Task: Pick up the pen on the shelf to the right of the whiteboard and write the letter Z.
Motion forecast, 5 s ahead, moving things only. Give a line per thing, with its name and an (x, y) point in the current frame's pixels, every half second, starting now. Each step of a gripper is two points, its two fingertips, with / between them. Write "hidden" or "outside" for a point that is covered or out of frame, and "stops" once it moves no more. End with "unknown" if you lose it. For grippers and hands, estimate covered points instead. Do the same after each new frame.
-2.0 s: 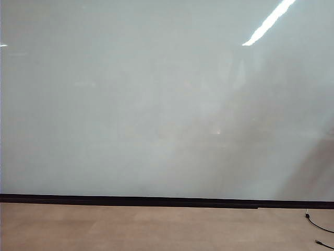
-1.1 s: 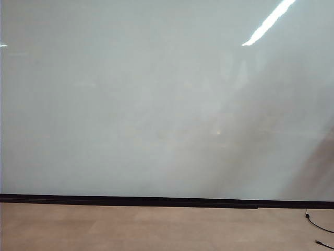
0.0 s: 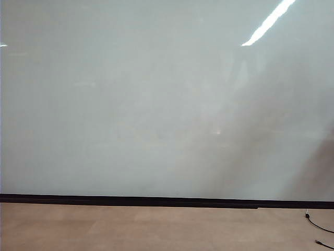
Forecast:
white marker pen: hidden hidden hidden hidden hidden hidden hidden (332, 91) (295, 81) (212, 61) (186, 59)
robot's right gripper: outside outside outside outside outside outside outside outside (287, 69)/(292, 69) (216, 55)/(219, 56) (191, 54)/(194, 54)

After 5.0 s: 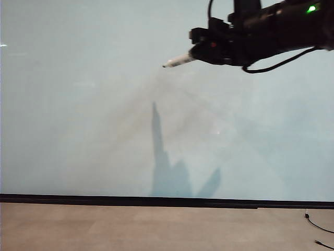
white marker pen: (185, 59) (167, 45) (158, 38) (158, 42) (160, 42) (164, 44) (178, 43) (175, 42) (162, 65) (156, 86) (159, 87)
robot's right gripper: (188, 54)/(191, 54) (171, 40)/(174, 41) (162, 34)/(165, 35) (162, 39)/(165, 40) (165, 37)/(168, 38) (168, 42)/(171, 43) (185, 37)/(188, 37) (212, 35)/(215, 35) (164, 63)/(167, 63) (155, 83)/(158, 82) (161, 82)/(164, 81)

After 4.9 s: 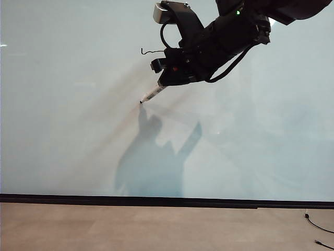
white marker pen: (157, 90) (164, 77) (173, 64) (184, 50) (192, 41) (192, 37) (164, 58) (154, 75) (155, 83) (160, 87) (162, 89)
robot's right gripper: (160, 83)/(162, 83) (167, 68)/(170, 67) (179, 52)/(182, 51) (188, 38)/(191, 37) (197, 28)/(199, 27) (196, 24)/(199, 24) (168, 51)/(171, 52) (158, 69)/(161, 69) (158, 78)/(161, 78) (163, 81)/(166, 82) (164, 84)/(167, 84)

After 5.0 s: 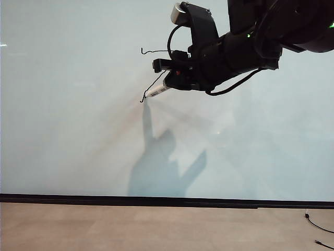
white marker pen: (162, 89) (164, 90) (173, 90) (193, 89) (194, 73) (208, 41) (244, 27) (274, 19) (290, 15) (314, 45) hidden
robot's right gripper: (164, 84)/(167, 84) (168, 86)/(171, 86) (172, 85)/(175, 85) (194, 82)/(197, 82) (204, 82)/(207, 82) (209, 28)/(213, 28) (261, 12)/(265, 12) (296, 8)/(300, 9) outside outside outside

